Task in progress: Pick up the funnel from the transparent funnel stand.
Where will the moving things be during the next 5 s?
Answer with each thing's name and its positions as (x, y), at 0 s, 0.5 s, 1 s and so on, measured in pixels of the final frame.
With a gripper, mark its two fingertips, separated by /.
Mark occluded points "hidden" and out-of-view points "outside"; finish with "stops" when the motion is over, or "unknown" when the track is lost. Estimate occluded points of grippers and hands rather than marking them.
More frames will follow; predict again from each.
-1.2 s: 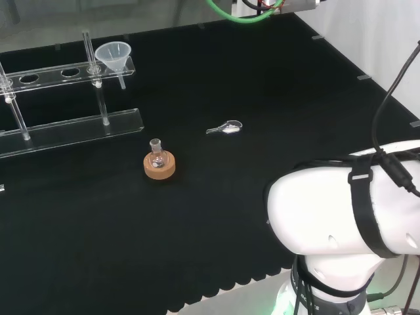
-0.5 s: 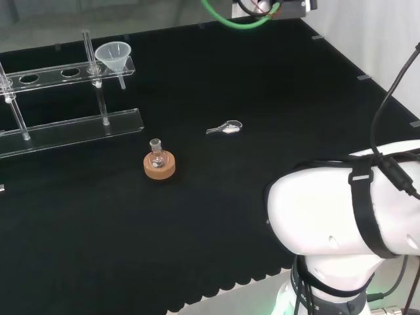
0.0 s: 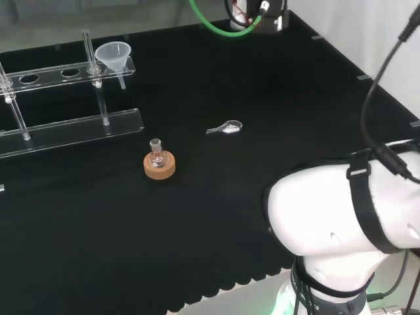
robot gripper: outside outside outside (120, 3)/(144, 0) (98, 14)/(122, 3) (87, 32)/(108, 15) (89, 44)/(109, 29) (93, 52)/(112, 36) (80, 65)/(100, 47) (86, 66)/(108, 46) (95, 67)/(117, 44)

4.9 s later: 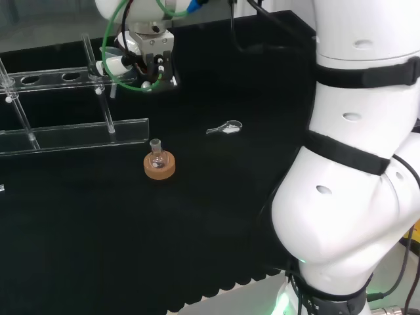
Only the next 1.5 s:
translucent plastic funnel: (117, 66) (122, 51) (122, 33) (135, 12)
robot gripper: (93, 69)/(115, 45) (105, 58)/(125, 37) (106, 44)/(126, 23) (116, 16)/(137, 7)

